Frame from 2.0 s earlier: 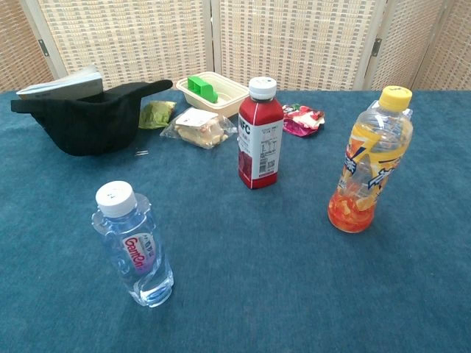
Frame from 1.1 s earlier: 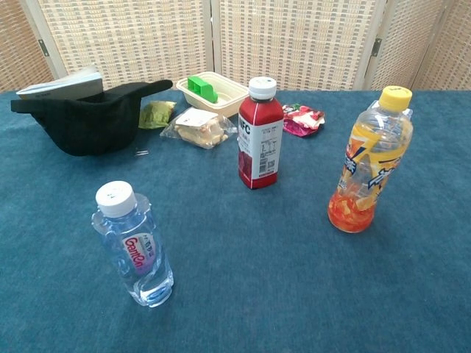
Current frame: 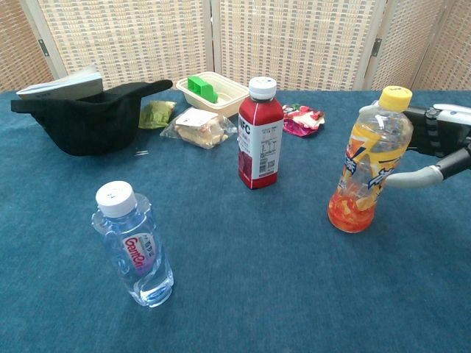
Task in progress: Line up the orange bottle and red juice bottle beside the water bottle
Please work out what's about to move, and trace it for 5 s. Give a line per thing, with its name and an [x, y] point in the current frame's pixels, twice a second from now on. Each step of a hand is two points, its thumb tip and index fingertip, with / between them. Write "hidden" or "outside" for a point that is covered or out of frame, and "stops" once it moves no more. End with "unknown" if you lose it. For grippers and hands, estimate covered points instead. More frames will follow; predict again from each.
orange bottle with yellow cap: [371, 161] [365, 161] [349, 163] [285, 190] [252, 214] [240, 223] [230, 231] [226, 230] [221, 233] stops
five-fingered robot hand: [383, 180]/[359, 111] [352, 177]/[327, 132] [336, 175]/[309, 146] [271, 207]/[240, 173] [236, 237]/[205, 200] [224, 247]/[195, 208] [223, 255]/[190, 202] [246, 231]/[210, 166] [302, 182]/[260, 85] [332, 142]/[309, 62] [292, 139]/[283, 79]

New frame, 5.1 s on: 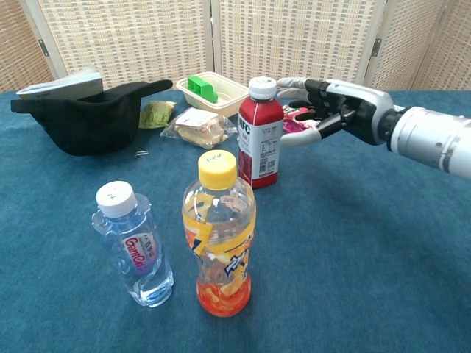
red NFC juice bottle: [260, 135] [260, 135] [265, 132] [292, 149] [321, 194] [329, 223] [327, 236] [329, 239] [335, 231] [333, 237] [333, 237]
five-fingered robot hand: [280, 140]/[274, 83] [247, 149]/[250, 102] [254, 137]/[245, 115] [288, 162]/[261, 130] [325, 215]/[281, 170] [335, 249]/[287, 198] [332, 263]/[286, 209] [335, 261]/[293, 213] [343, 251]/[297, 201] [349, 254]/[286, 175] [405, 196]/[343, 100]

